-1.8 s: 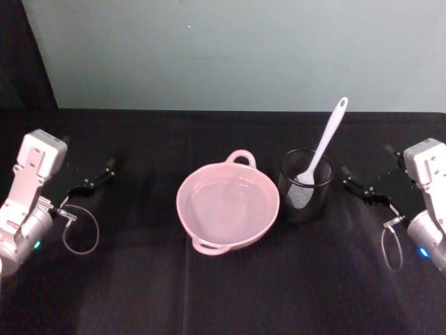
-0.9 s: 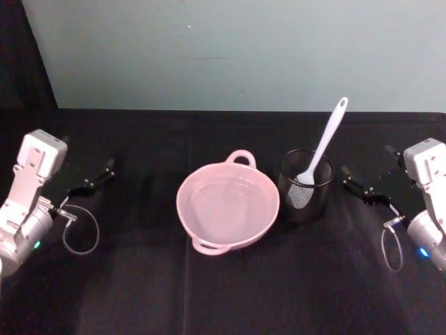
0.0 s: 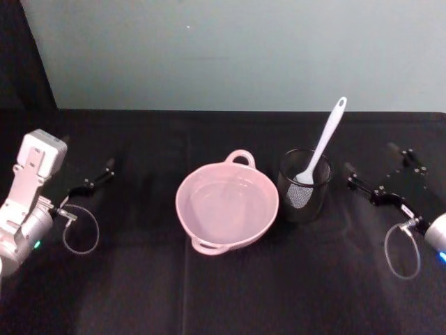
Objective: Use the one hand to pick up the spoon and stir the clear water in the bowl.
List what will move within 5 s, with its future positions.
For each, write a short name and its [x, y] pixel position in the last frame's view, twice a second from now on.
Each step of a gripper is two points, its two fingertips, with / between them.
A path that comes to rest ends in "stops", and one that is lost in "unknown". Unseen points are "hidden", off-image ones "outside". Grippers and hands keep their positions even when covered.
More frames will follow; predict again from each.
white spatula spoon: [317, 158] [317, 158] [317, 158] [317, 158] [316, 158] [318, 152] [318, 117] [316, 94] stops
robot's right gripper: [345, 168]/[386, 148] [323, 141]/[353, 129] [322, 112]/[345, 110] [324, 111]/[342, 110] [328, 108]/[334, 107] [332, 100]/[335, 99] [322, 65]/[326, 62] [317, 33]/[321, 30] stops

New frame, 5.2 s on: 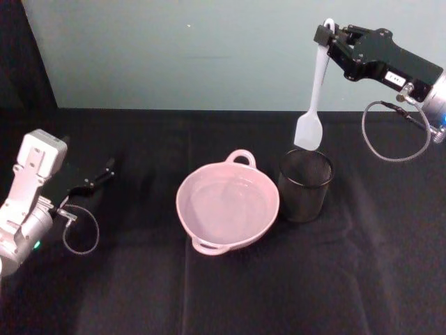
white spatula spoon: [316, 92] [297, 102] [278, 111] [254, 133] [224, 173] [209, 175] [218, 153] [236, 163] [238, 161] [229, 150] [222, 143]
robot's right gripper: [318, 34]/[322, 31] [318, 34]/[322, 31] [307, 42]/[311, 38] [235, 82]/[238, 79] [214, 128]/[217, 123] [197, 130]/[199, 126] [209, 108]/[212, 104] [238, 117]/[241, 113] [218, 131]/[221, 127] [193, 115]/[196, 111] [225, 92]/[228, 89]

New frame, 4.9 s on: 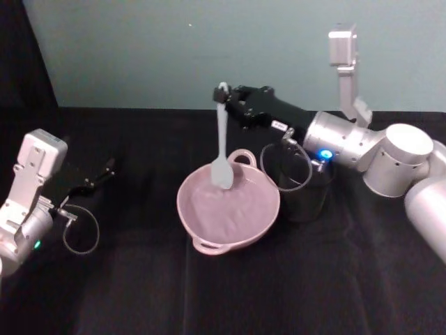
white spatula spoon: [222, 141] [219, 153] [216, 166] [203, 161] [231, 160] [237, 172] [205, 176] [208, 152] [238, 150] [231, 166] [210, 168]
robot's right gripper: [214, 95]/[217, 92] [242, 106]/[245, 103] [220, 124]/[223, 121] [195, 115]/[198, 112] [228, 105]/[231, 101] [228, 128]/[231, 124] [195, 129]/[198, 125] [202, 105]/[205, 101] [240, 102]/[243, 99] [235, 121]/[238, 117] [199, 123]/[202, 119]

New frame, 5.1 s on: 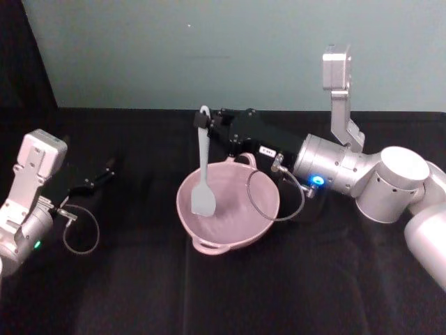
white spatula spoon: [203, 166] [218, 147] [244, 148] [233, 171] [210, 166] [226, 153] [240, 161] [219, 172] [211, 160] [225, 152] [233, 164]
robot's right gripper: [196, 118]/[199, 115] [214, 97]/[217, 94] [241, 101]/[244, 99] [224, 128]/[227, 125] [198, 123]/[201, 120] [219, 104]/[222, 102] [239, 114]/[242, 111] [213, 128]/[216, 124] [199, 110]/[201, 107] [235, 96]/[238, 94] [237, 116]/[240, 113]

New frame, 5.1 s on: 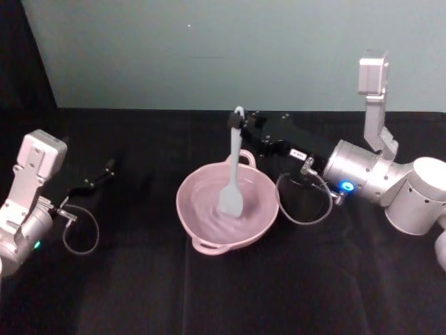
white spatula spoon: [234, 167] [238, 143] [292, 100] [327, 114] [318, 145] [317, 157] [317, 167] stops
robot's right gripper: [229, 119]/[232, 116] [236, 93]/[239, 90] [311, 39]/[315, 36] [343, 62]/[346, 60] [333, 98]/[336, 97] [340, 112]/[342, 113] [340, 115]/[344, 115] [337, 116]/[348, 119] [336, 124]/[352, 128] [361, 147]/[384, 148] [356, 165]/[392, 147]

